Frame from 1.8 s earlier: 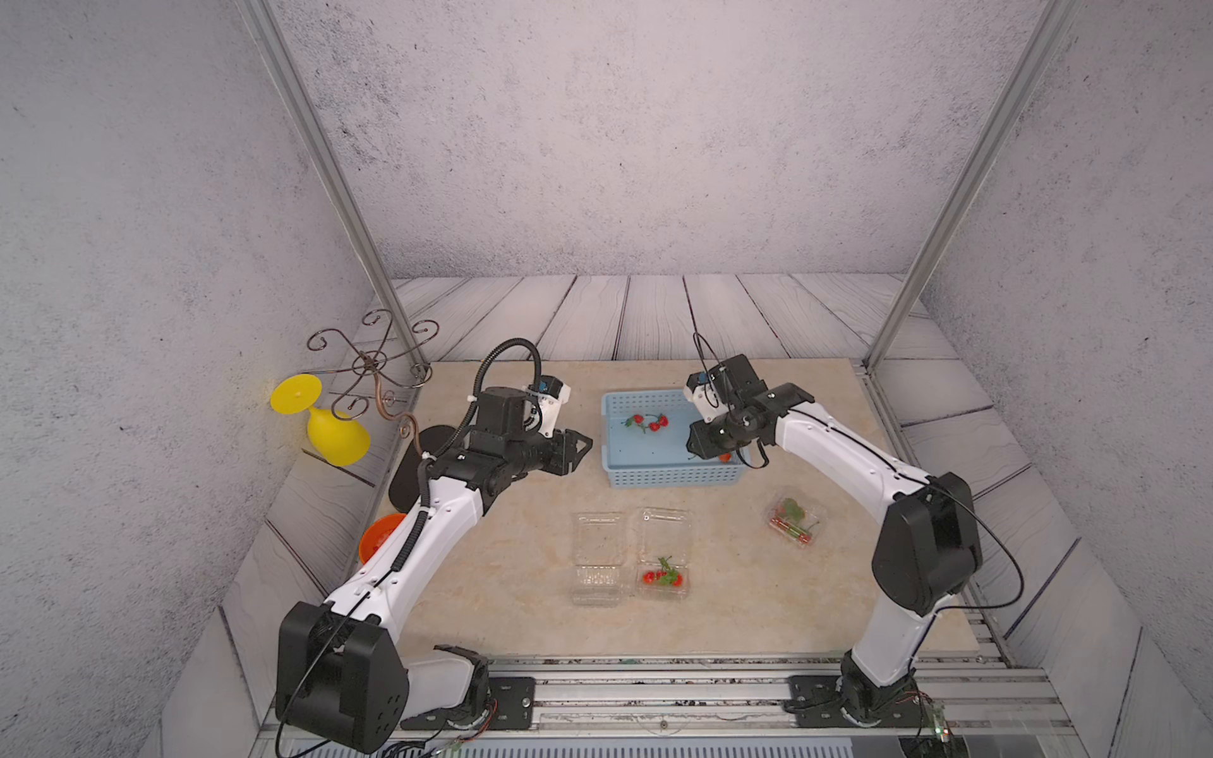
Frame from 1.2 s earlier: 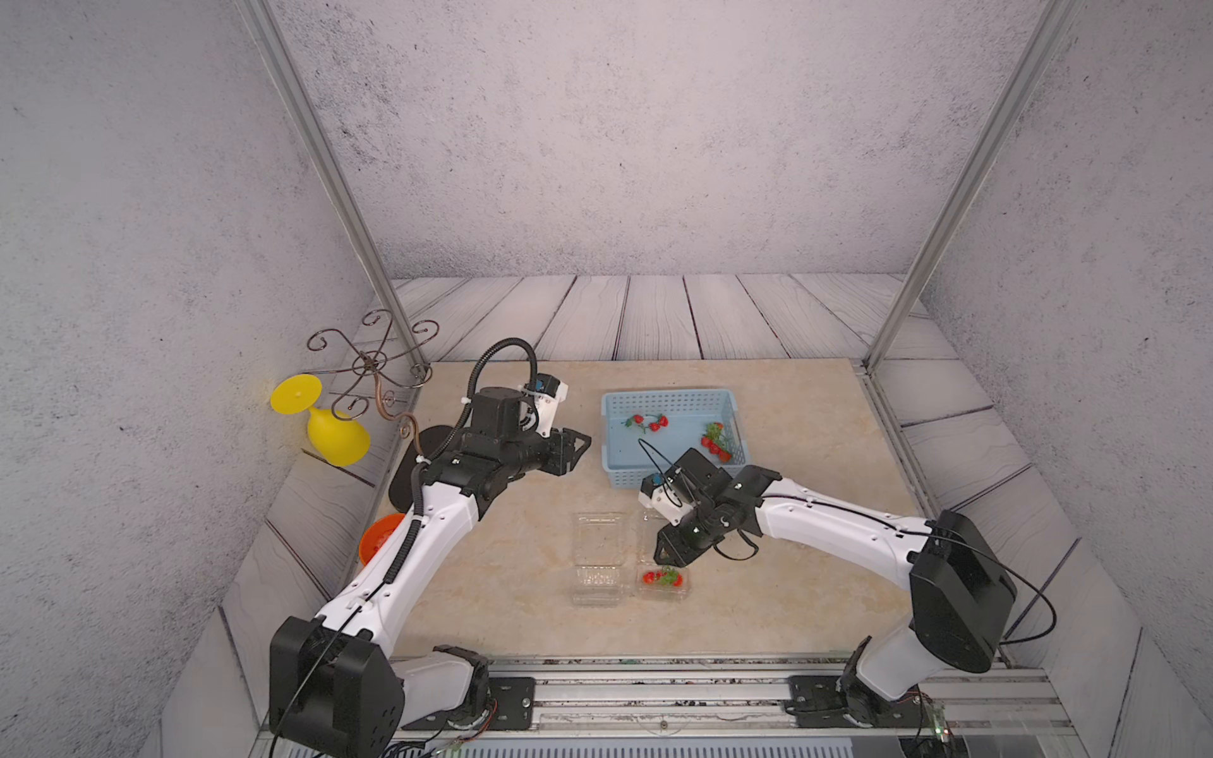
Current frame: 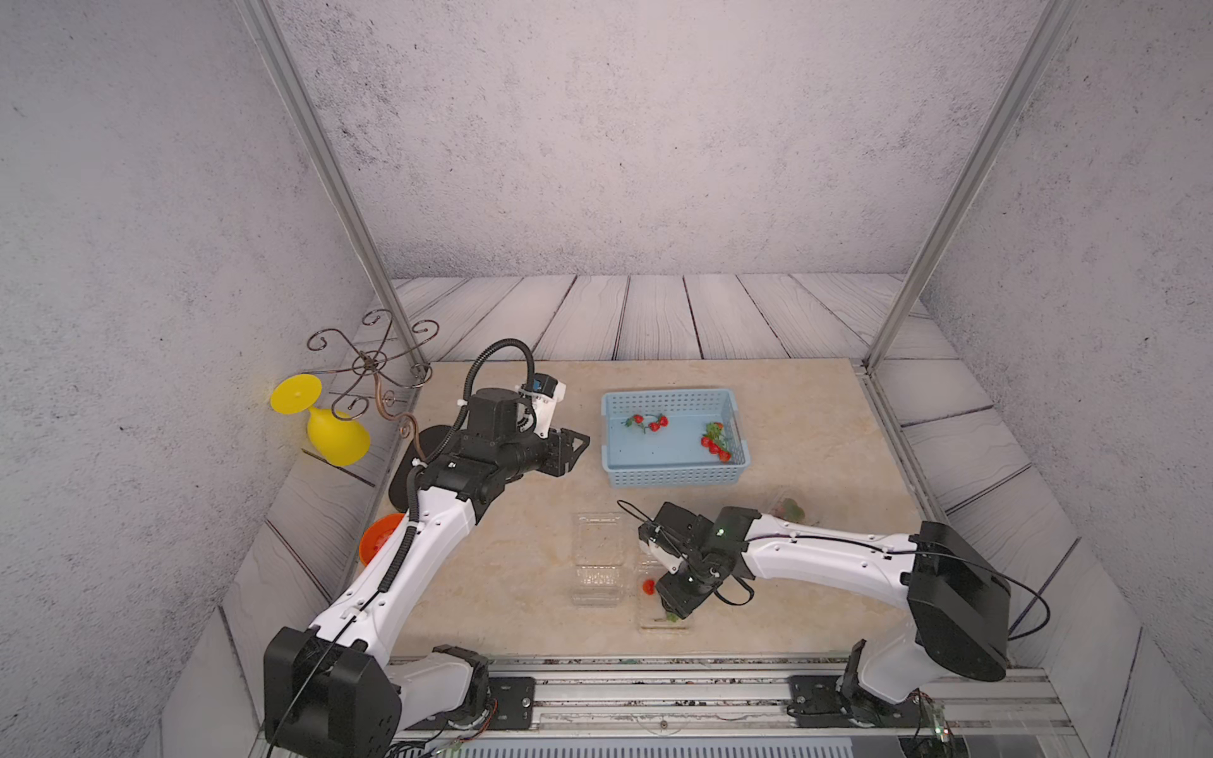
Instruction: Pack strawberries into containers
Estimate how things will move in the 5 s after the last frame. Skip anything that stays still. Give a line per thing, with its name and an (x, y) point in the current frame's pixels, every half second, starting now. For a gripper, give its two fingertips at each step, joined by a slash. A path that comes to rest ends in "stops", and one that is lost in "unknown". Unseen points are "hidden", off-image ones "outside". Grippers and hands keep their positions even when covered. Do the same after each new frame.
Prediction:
red strawberry: (715, 432) hidden (715, 432) hidden hidden hidden hidden hidden (687, 425) (689, 433) (690, 435)
red strawberry: (707, 438) hidden (707, 438) (707, 438) hidden hidden hidden hidden (679, 421) stops
robot's right gripper: (666, 606)/(685, 590) (684, 488)/(707, 479) (697, 424)/(718, 419) (701, 434)/(719, 427) (705, 437)/(717, 433) (712, 432)/(712, 432) (716, 413)/(717, 413) (708, 422)/(708, 422) (685, 421)/(686, 420) stops

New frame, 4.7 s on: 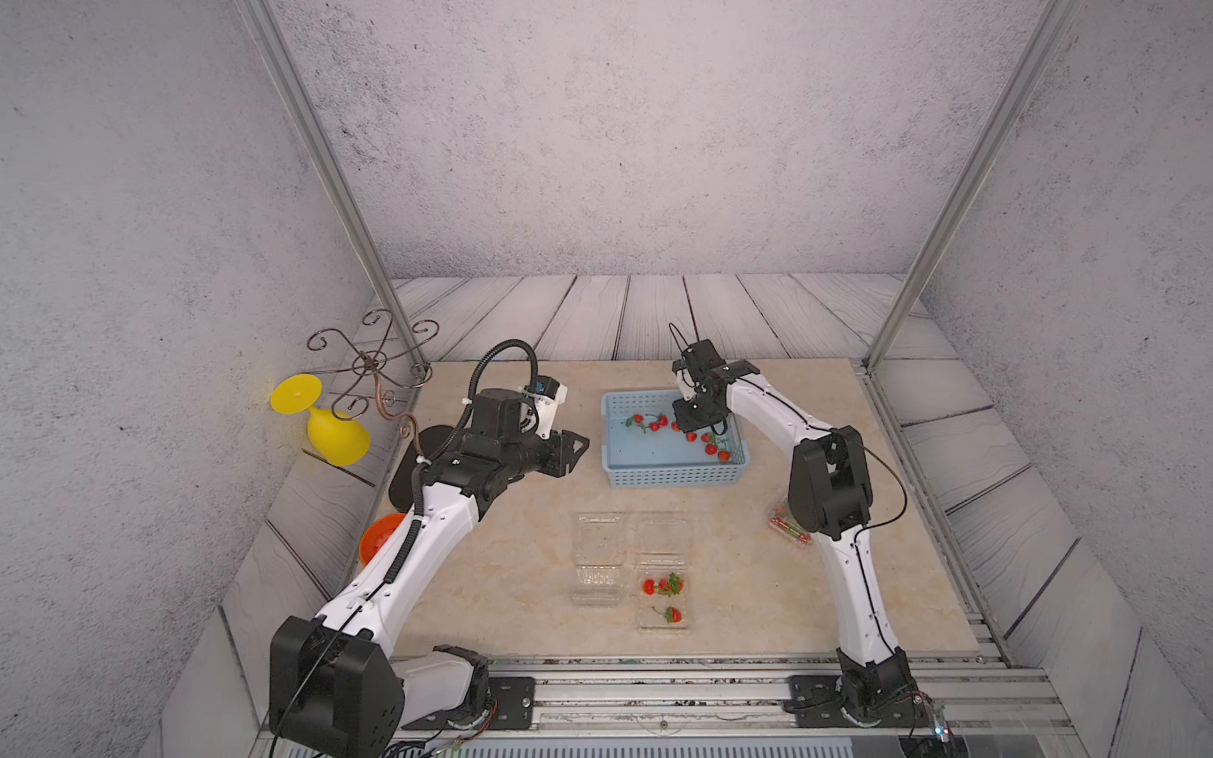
red strawberry: (690, 434) (690, 435) (691, 437) (695, 433) (701, 439) (688, 520) (666, 592) (656, 612) stops
robot's right gripper: (678, 425)/(694, 420) (682, 429)/(697, 425) (685, 429)/(694, 427) (692, 432)/(693, 432) (699, 411)/(700, 411) (670, 512)/(670, 511) (657, 594)/(660, 591) (650, 553)/(663, 538) (688, 426)/(708, 420) (674, 404)/(691, 406) (674, 410)/(689, 413)

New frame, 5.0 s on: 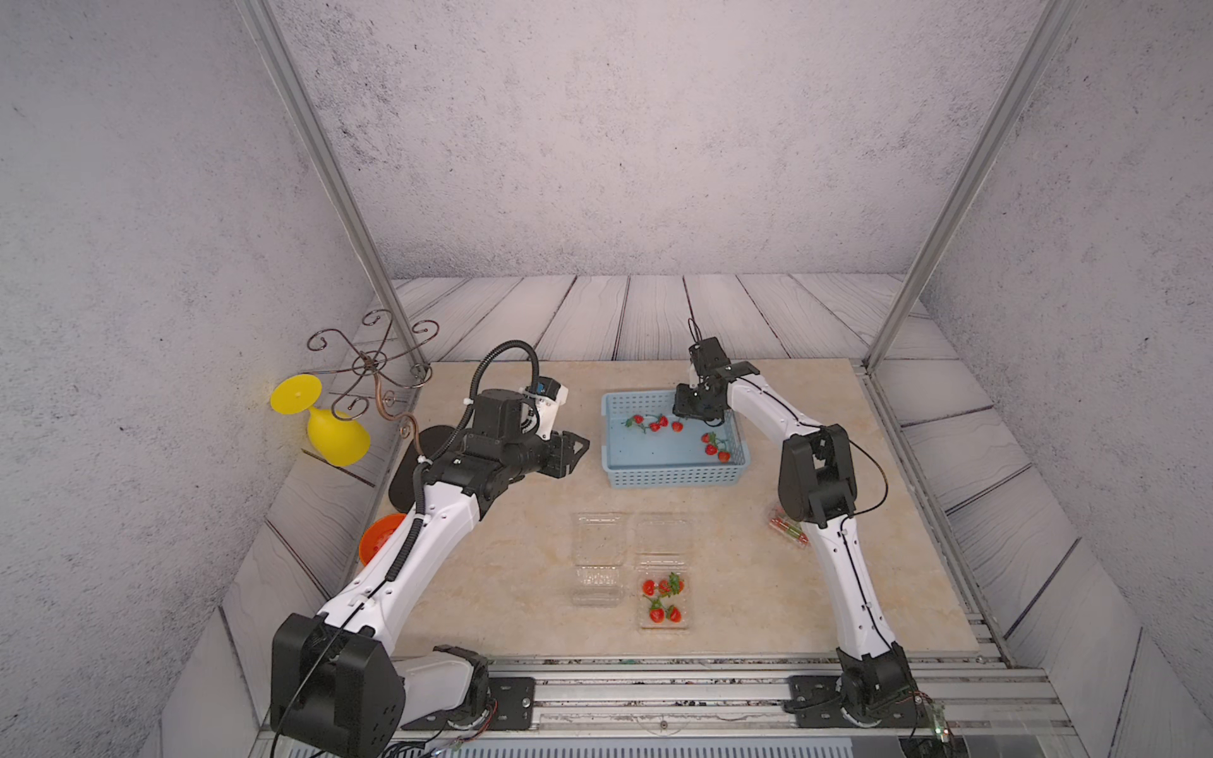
red strawberry: (677, 424) (681, 426) (688, 430) (696, 445) (682, 517) (682, 559) (682, 601) hidden hidden (671, 605) (671, 605)
robot's left gripper: (569, 439)/(588, 444) (568, 439)/(587, 444) (568, 439)/(587, 444) (568, 438)/(587, 443) (567, 438)/(587, 443) (578, 442)/(597, 448) (599, 456)/(618, 464) (594, 464)/(614, 472) (592, 465)/(611, 473) (602, 469)/(622, 477) (623, 478)/(641, 486)
robot's right gripper: (674, 410)/(689, 413) (676, 413)/(686, 416) (681, 416)/(682, 417) (690, 409)/(691, 410) (669, 497)/(670, 497) (657, 595)/(657, 595) (669, 587)/(669, 587) (663, 592)/(663, 592) (645, 605)/(678, 577) (667, 580)/(700, 557) (685, 604)/(705, 599)

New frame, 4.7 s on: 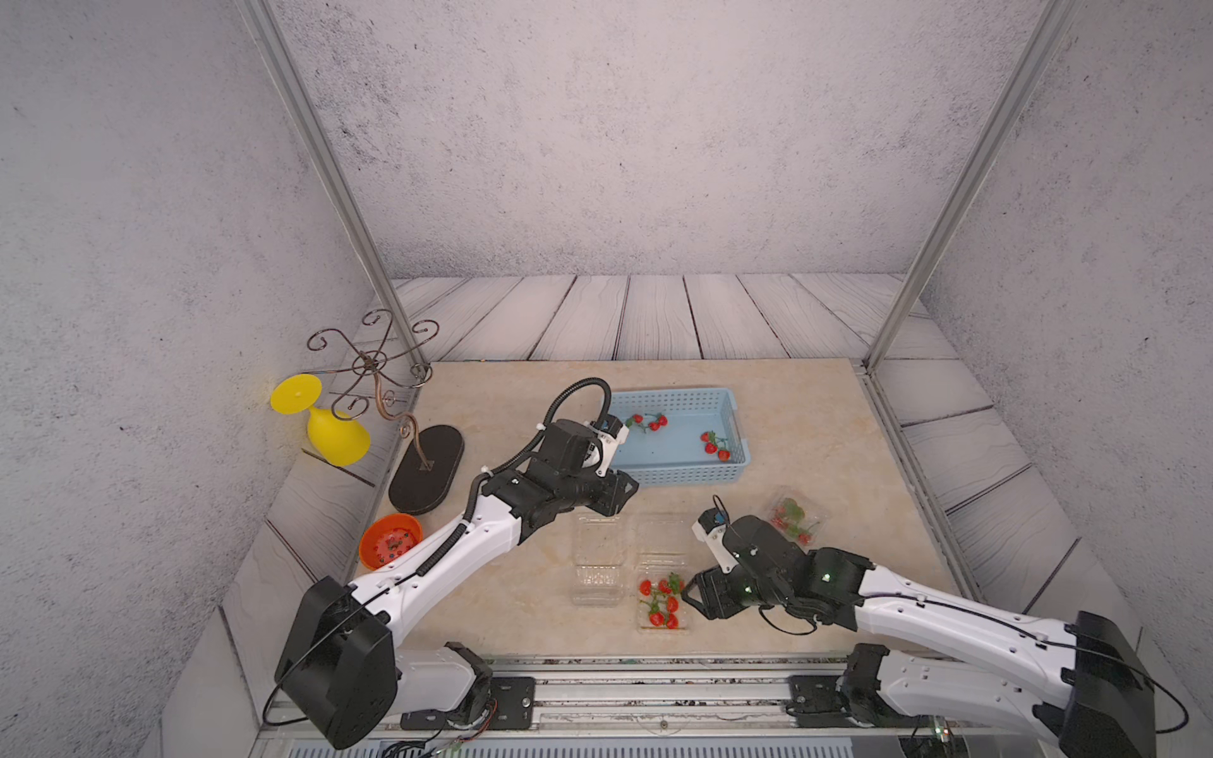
red strawberry: (671, 622) (671, 622) (671, 622) (672, 621) (672, 620) (671, 621) (670, 623) (668, 621) (671, 605) stops
robot's left gripper: (617, 478)/(636, 486) (624, 479)/(643, 487) (624, 490)/(642, 498) (629, 496)/(647, 504) (632, 502)/(650, 510) (632, 503)/(650, 510) (625, 497)/(643, 505) (625, 509)/(642, 517) (631, 518)/(648, 526) (645, 538)/(661, 547) (651, 553)/(667, 564)
robot's right gripper: (683, 594)/(706, 584) (682, 604)/(701, 600) (683, 593)/(695, 590) (687, 599)/(699, 596) (687, 587)/(694, 585) (685, 578)/(707, 570) (689, 662)/(705, 646) (676, 666)/(691, 652) (677, 616)/(694, 608) (695, 569)/(719, 565) (693, 554)/(717, 554)

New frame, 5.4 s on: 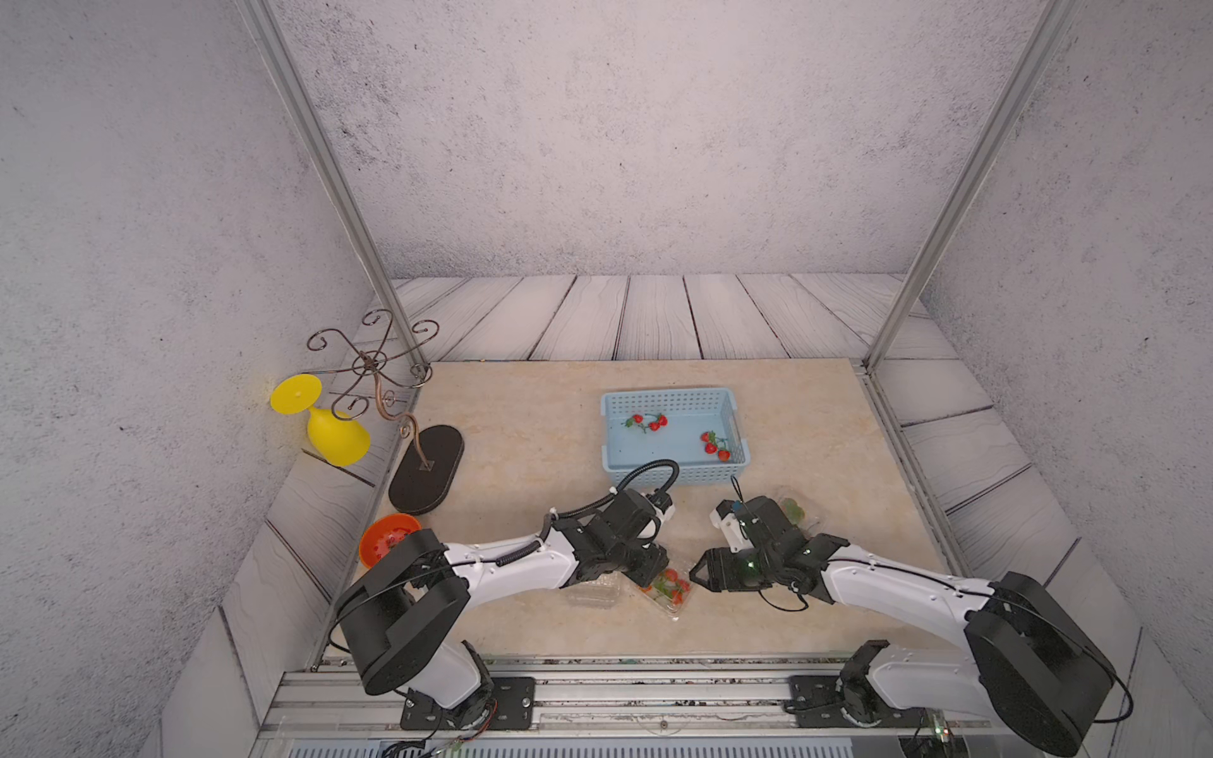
clear clamshell container: (667, 587) (667, 587) (661, 580) hidden hidden hidden (724, 521) stops
red strawberry: (677, 599) (675, 597) (673, 595) hidden hidden hidden (734, 534) stops
red strawberry: (663, 595) (661, 595) (660, 589) hidden hidden hidden (720, 531) stops
red strawberry: (682, 587) (680, 586) (679, 584) hidden hidden hidden (739, 525) stops
red strawberry: hidden hidden (643, 582) hidden hidden hidden (707, 525) stops
red strawberry: (667, 576) (667, 576) (656, 567) hidden hidden hidden (715, 510) stops
robot's left gripper: (651, 553)/(667, 564) (650, 554)/(666, 565) (607, 488)/(626, 494) (536, 486)/(553, 483) (540, 489)/(558, 485) (547, 474)/(564, 472) (554, 435)/(572, 437) stops
robot's right gripper: (692, 576)/(714, 576) (689, 578)/(705, 579) (676, 560)/(698, 550) (627, 622)/(645, 605) (633, 597)/(654, 586) (688, 544)/(712, 540) (668, 441)/(693, 434) (659, 413)/(679, 408) (650, 421)/(669, 417) stops

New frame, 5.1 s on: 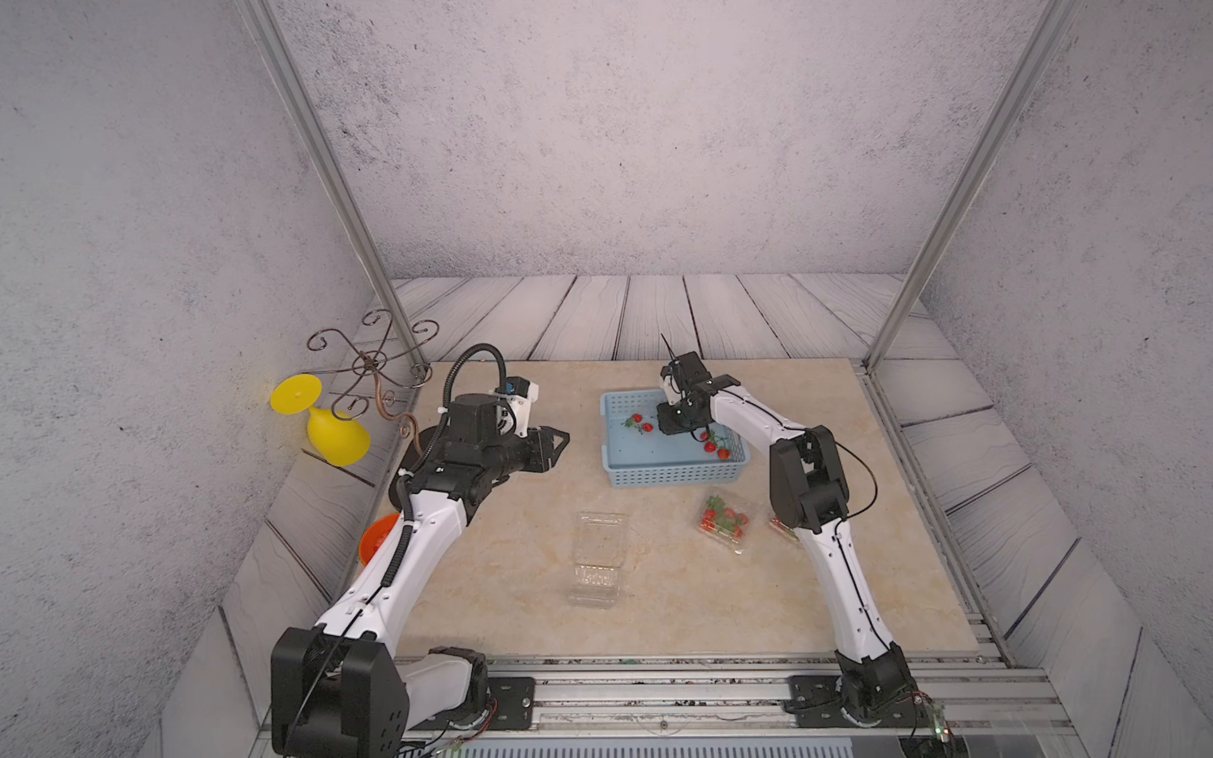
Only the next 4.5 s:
red strawberry: hidden hidden (618, 544) (594, 583) stops
robot's right gripper: (660, 426)/(669, 425) (655, 429)/(665, 426) (604, 551)/(613, 545) (584, 582)/(598, 569) (611, 491)/(631, 481) (630, 426)/(653, 419) (632, 431)/(655, 425) (637, 430)/(649, 427) (649, 428)/(660, 425) (639, 423)/(658, 415)

